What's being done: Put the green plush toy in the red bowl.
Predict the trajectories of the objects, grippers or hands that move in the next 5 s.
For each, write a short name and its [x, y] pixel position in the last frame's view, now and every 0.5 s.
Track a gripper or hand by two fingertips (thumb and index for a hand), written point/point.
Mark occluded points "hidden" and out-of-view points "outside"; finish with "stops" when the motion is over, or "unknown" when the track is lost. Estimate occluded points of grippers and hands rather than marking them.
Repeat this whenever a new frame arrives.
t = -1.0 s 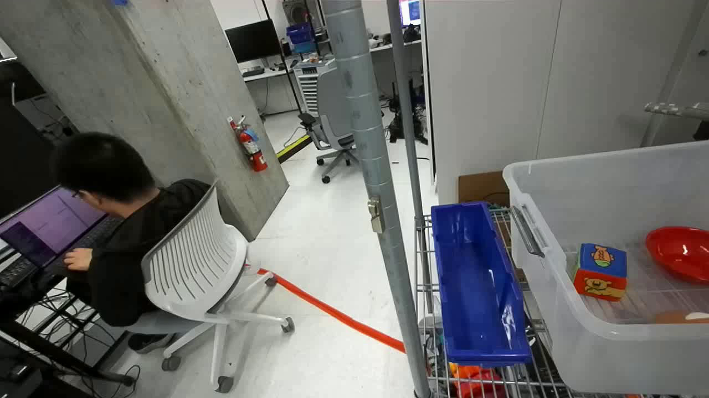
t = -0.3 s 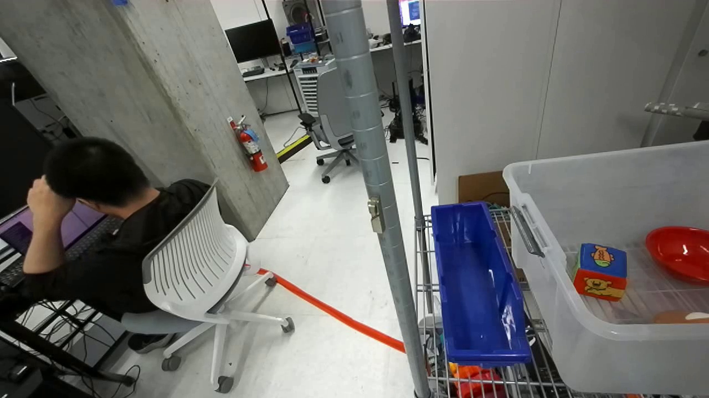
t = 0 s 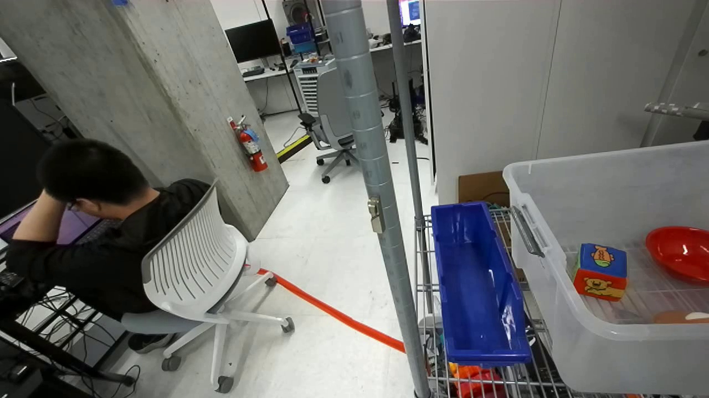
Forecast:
green plush toy: hidden hidden hidden hidden hidden hidden hidden hidden [630, 320] [662, 282] [703, 232]
hand on the left: [64, 186]/[58, 176] [74, 205]/[64, 192] [99, 228]/[87, 220] [85, 244]/[74, 245] [81, 247]/[70, 250] stops
gripper: outside outside outside outside/[686, 175] [697, 270]/[636, 237] [672, 323]/[612, 294] [680, 350]/[615, 328] [659, 356]/[628, 347] [638, 346]/[624, 342] [676, 283]/[660, 279] outside

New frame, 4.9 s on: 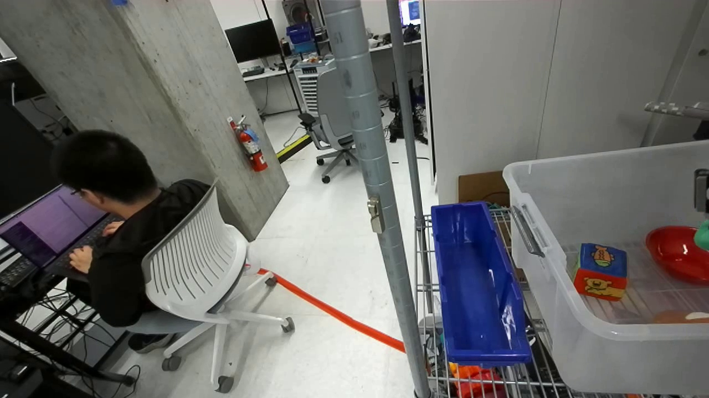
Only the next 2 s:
green plush toy: [705, 235] [700, 221] [687, 253] [679, 255] [681, 255]
hand on the left: [83, 249]/[71, 252] [83, 249]/[71, 252] [83, 249]/[71, 252] [81, 245]/[70, 248] [53, 193]/[53, 182]
gripper: outside outside/[704, 214] [694, 256]/[683, 250] [694, 265]/[664, 247] outside/[686, 218]

